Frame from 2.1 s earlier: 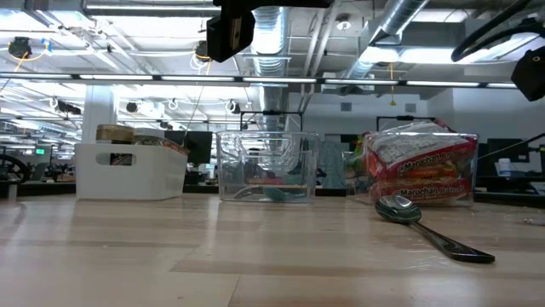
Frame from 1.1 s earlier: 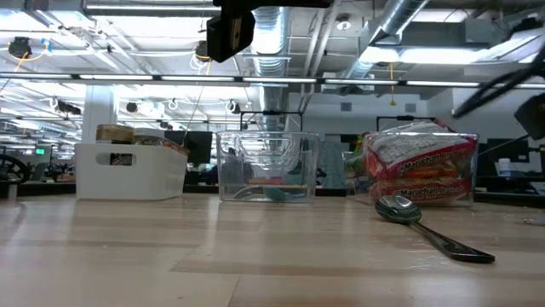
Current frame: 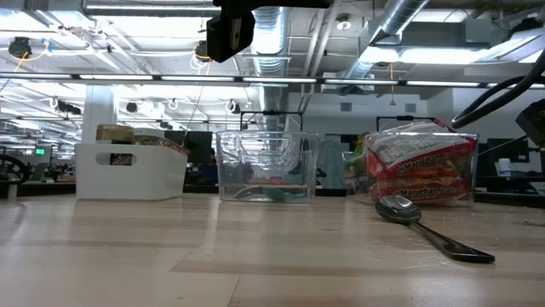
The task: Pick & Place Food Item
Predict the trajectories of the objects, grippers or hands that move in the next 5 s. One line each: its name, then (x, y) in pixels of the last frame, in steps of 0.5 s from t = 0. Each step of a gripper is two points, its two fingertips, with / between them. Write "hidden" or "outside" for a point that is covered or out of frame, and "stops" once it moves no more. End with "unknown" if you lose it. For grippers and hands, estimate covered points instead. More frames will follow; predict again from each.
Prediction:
shiny silver spoon: (538, 222) (538, 222) hidden (526, 82) (477, 22) (481, 3) hidden hidden hidden hidden hidden
robot's left gripper: (325, 0)/outside (325, 0)/outside (325, 0)/outside outside outside outside outside outside outside outside outside
robot's right gripper: outside outside outside (511, 84)/(511, 84) (453, 27)/(453, 27) outside outside outside outside outside outside

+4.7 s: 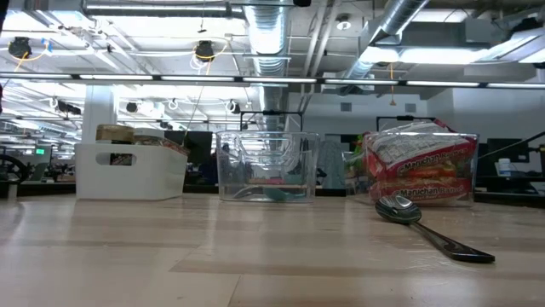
shiny silver spoon: hidden hidden hidden hidden hidden hidden hidden (281, 68) (276, 121) (273, 143) (267, 149)
robot's left gripper: outside outside outside outside outside outside outside (267, 55)/(270, 53) (266, 105)/(269, 104) (263, 128)/(266, 126) (263, 128)/(266, 127)

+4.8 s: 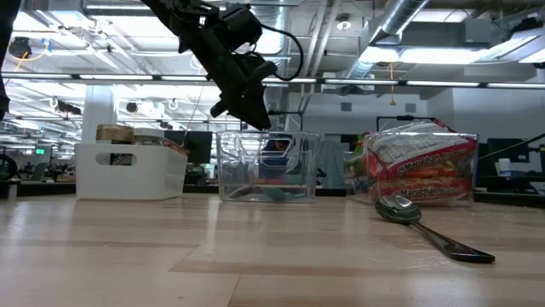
shiny silver spoon: (270, 148) (264, 151) (262, 160) (259, 170) (258, 174) stops
teal utensil: (269, 193) (269, 193) (276, 192) (284, 191) stops
robot's left gripper: (263, 128)/(267, 126) (261, 130)/(265, 128) (266, 125)/(271, 123) (263, 125)/(267, 122) (256, 74)/(257, 68) outside outside outside (185, 5)/outside (179, 11)/outside (172, 17)/(169, 6)
robot's right gripper: outside outside outside outside outside outside outside outside outside (372, 49)/(385, 56) (411, 93)/(413, 94)

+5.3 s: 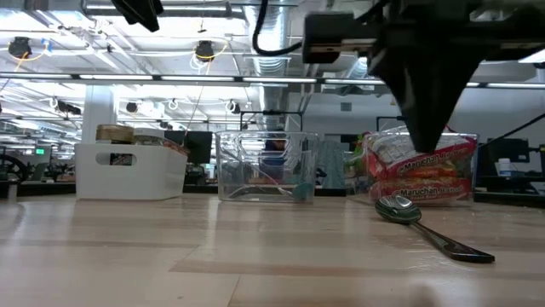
dark metal spoon: (431, 230) (431, 230) (431, 230) (431, 230) (424, 231) (425, 231) (429, 231) (430, 231) (422, 143) (378, 59) (366, 43)
robot's left gripper: (156, 31)/(152, 22) (155, 31)/(150, 22) (155, 31)/(150, 21) (155, 31)/(150, 21) (155, 31)/(150, 21) (155, 31)/(150, 21) (155, 31)/(150, 21) (155, 31)/(150, 21) (157, 31)/(152, 22) (179, 39)/(175, 30) (202, 53)/(198, 41)
robot's right gripper: (422, 150)/(423, 150) (407, 170)/(430, 171) (397, 187)/(422, 190) (397, 186)/(420, 189) (393, 227)/(418, 229) (405, 229)/(415, 230) (411, 230)/(412, 230) (414, 225)/(414, 225) (410, 147)/(410, 147) (365, 58)/(365, 58) (350, 47)/(350, 47)

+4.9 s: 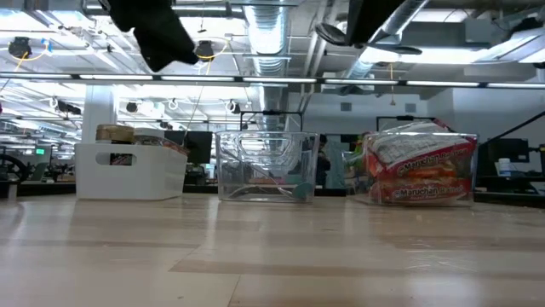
dark metal spoon: (366, 42) (363, 49) (360, 57) (359, 60) (357, 60) (349, 62) (341, 63) (336, 65) (336, 62) (336, 60) (328, 56)
robot's left gripper: (195, 62)/(192, 52) (218, 12)/outside (248, 36)/(247, 18) (269, 47)/(270, 29) (278, 50)/(280, 32) (276, 57)/(277, 40) (271, 72)/(274, 56) (271, 75)/(273, 61) (269, 75)/(269, 74) stops
robot's right gripper: (354, 49)/(354, 49) (344, 48)/(344, 48) (341, 57)/(341, 57) (342, 65)/(342, 65) (342, 65)/(342, 65) (334, 66)/(334, 66) (331, 68)/(331, 68) (324, 70)/(324, 70) (325, 70)/(326, 70) (330, 66)/(339, 70) (377, 12)/(387, 20)

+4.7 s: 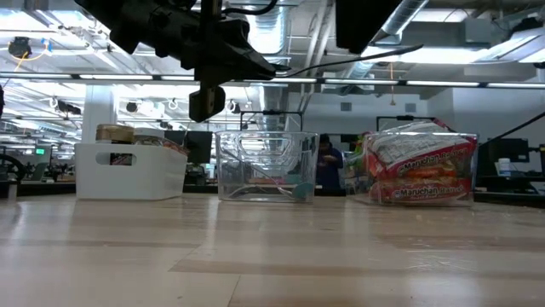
dark metal spoon: (336, 61) (322, 52) (309, 43) (291, 72) (268, 127) (268, 150) (272, 165) (259, 182) stops
robot's left gripper: (270, 75)/(270, 74) (271, 73)/(271, 73) (271, 51)/(271, 51) (229, 57)/(229, 57) (230, 101)/(231, 101) (244, 124)/(244, 124) (245, 136)/(245, 136) (243, 138)/(246, 138) (242, 124)/(244, 124) (229, 57)/(229, 57) (201, 8)/(201, 8)
robot's right gripper: (344, 53)/(354, 57) outside outside outside outside outside outside outside outside outside outside

